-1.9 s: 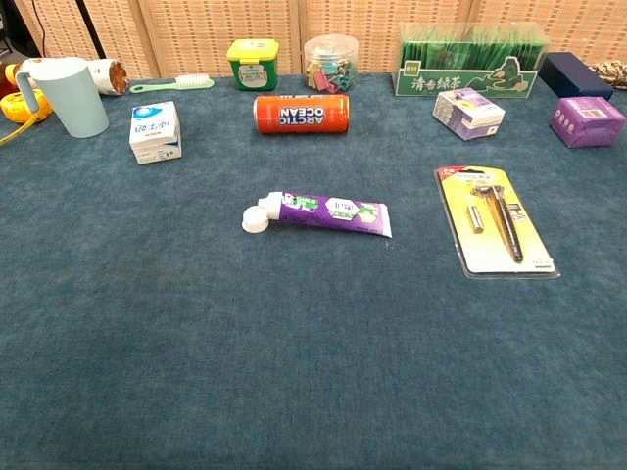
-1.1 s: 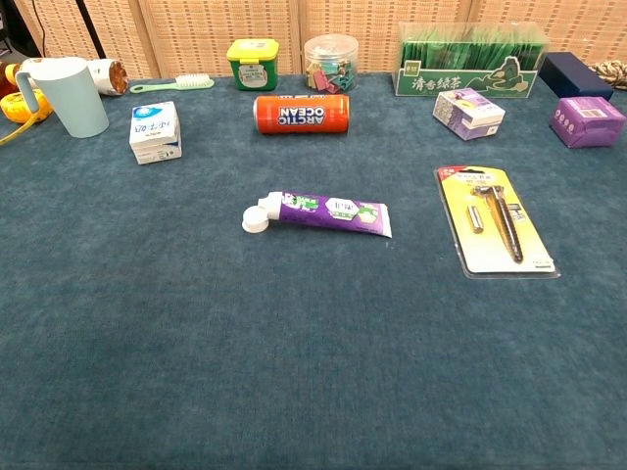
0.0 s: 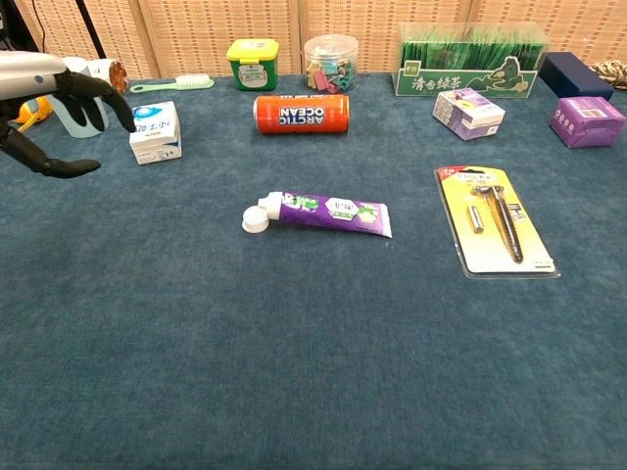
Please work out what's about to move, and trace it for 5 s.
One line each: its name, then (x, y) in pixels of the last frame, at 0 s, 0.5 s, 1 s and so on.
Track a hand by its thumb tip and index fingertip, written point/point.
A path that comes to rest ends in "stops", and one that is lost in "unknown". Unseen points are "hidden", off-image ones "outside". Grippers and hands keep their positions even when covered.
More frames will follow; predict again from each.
purple toothpaste tube: (319, 212) (319, 212) (319, 212) (319, 212) (315, 211) (294, 204) (180, 150) (185, 152) (221, 162) (242, 206) (249, 227)
left robot hand: (99, 164)/(133, 130) (176, 174)/(205, 145) (249, 197)/(270, 171) (279, 210)/(293, 185) (276, 215)/(290, 191) (251, 200)/(269, 175) (149, 143)/(168, 119) (171, 156)/(190, 136) (206, 170)/(251, 112) (214, 174)/(259, 126) (225, 212)/(267, 180)

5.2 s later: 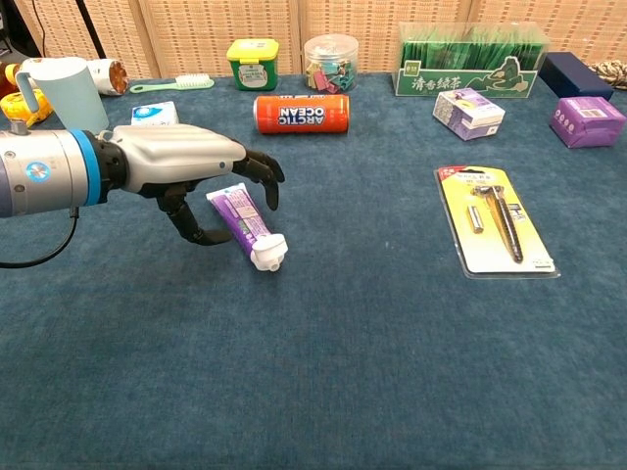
purple toothpaste tube: (249, 227) (249, 226) (243, 225) (229, 224) (225, 223) (226, 223) (222, 226) (208, 230) (179, 206) (159, 159) (178, 118)
left robot hand: (231, 236)/(273, 209) (244, 247)/(277, 223) (242, 250)/(268, 231) (230, 249)/(253, 229) (228, 245)/(254, 224) (231, 242)/(260, 219) (228, 248)/(252, 224) (223, 246)/(240, 225) (201, 218)/(214, 199) (182, 172)/(195, 152) (201, 132)/(215, 111)

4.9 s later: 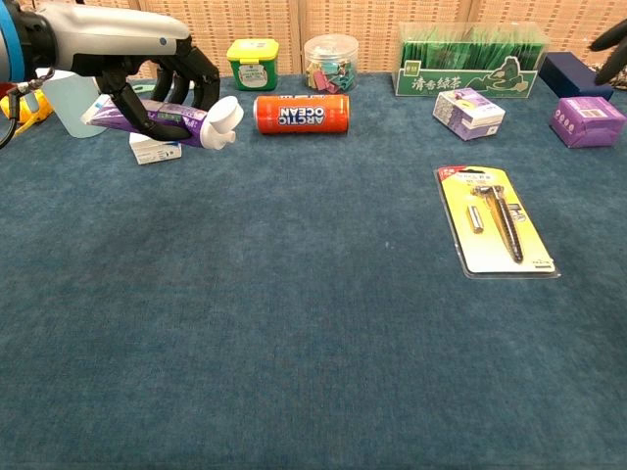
purple toothpaste tube: (167, 120) (223, 109) (268, 108) (302, 104) (312, 112) (309, 111) (307, 113) (304, 112) (299, 108) (292, 93) (317, 91)
left robot hand: (190, 134)/(204, 113) (244, 123)/(259, 103) (288, 123)/(304, 105) (324, 119)/(340, 101) (334, 127)/(348, 109) (331, 127)/(345, 109) (331, 127)/(344, 108) (331, 123)/(343, 104) (325, 118)/(336, 98) (316, 103)/(327, 83) (344, 101)/(355, 80)
right robot hand: (625, 171)/(597, 82) (542, 185)/(490, 96) (487, 190)/(440, 115) (466, 171)/(416, 83) (450, 180)/(399, 93) (442, 193)/(392, 108) (437, 203)/(389, 122) (437, 199)/(392, 115) (457, 181)/(418, 81) (486, 89)/(456, 59) (530, 5)/(481, 41)

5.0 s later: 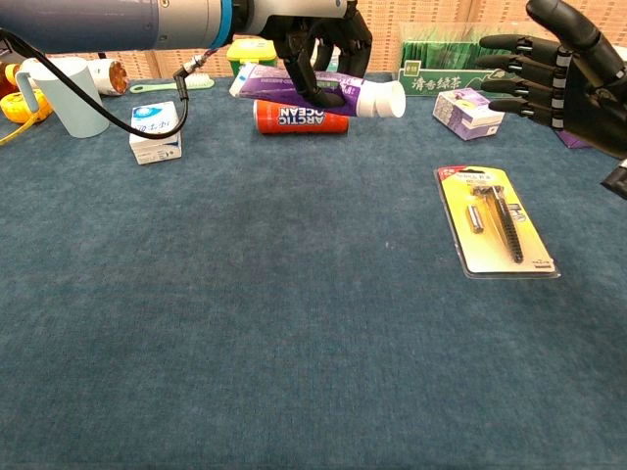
purple toothpaste tube: (317, 91) (353, 94) (380, 101) (399, 104) (412, 107) (408, 107) (409, 113) (408, 108) (408, 107) (409, 107) (412, 103)
left robot hand: (344, 101)/(355, 80) (380, 104)/(392, 82) (409, 113)/(420, 90) (430, 116)/(440, 93) (444, 118)/(454, 95) (441, 118)/(450, 95) (443, 125)/(452, 101) (442, 119)/(449, 95) (443, 116)/(448, 92) (446, 116)/(451, 91) (448, 111)/(453, 86)
right robot hand: (530, 5)/(481, 41) (554, 0)/(486, 21) (562, 0)/(484, 21) (561, 0)/(486, 15) (543, 0)/(481, 13) (496, 0)/(457, 19) (471, 0)/(443, 28) (497, 0)/(450, 21) (505, 0)/(453, 23) (511, 0)/(457, 23) (521, 0)/(464, 21)

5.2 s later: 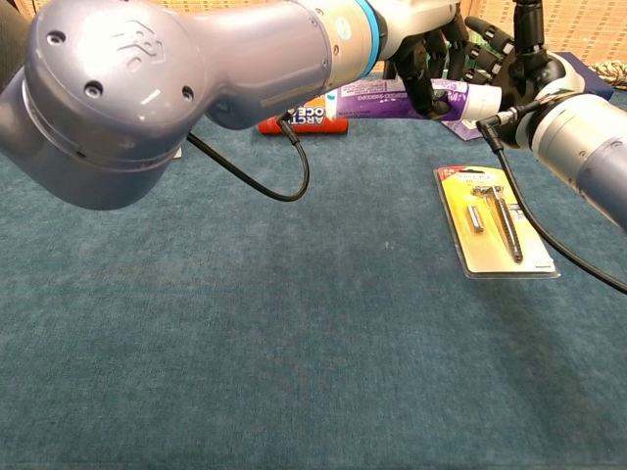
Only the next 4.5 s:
purple toothpaste tube: (412, 101) (411, 100) (395, 105) (349, 142) (332, 189) (337, 208) (340, 212) stops
left robot hand: (449, 109)/(454, 84) (448, 108)/(453, 83) (431, 113)/(437, 88) (384, 152)/(392, 128) (351, 190)/(363, 169) (324, 164)/(351, 121) (224, 133)/(257, 82) outside outside outside
right robot hand: (525, 0)/(466, 21) (523, 0)/(465, 19) (533, 0)/(476, 13) (565, 0)/(510, 2) (589, 0)/(539, 0) (612, 0)/(557, 8) (589, 60)/(581, 8) outside outside outside

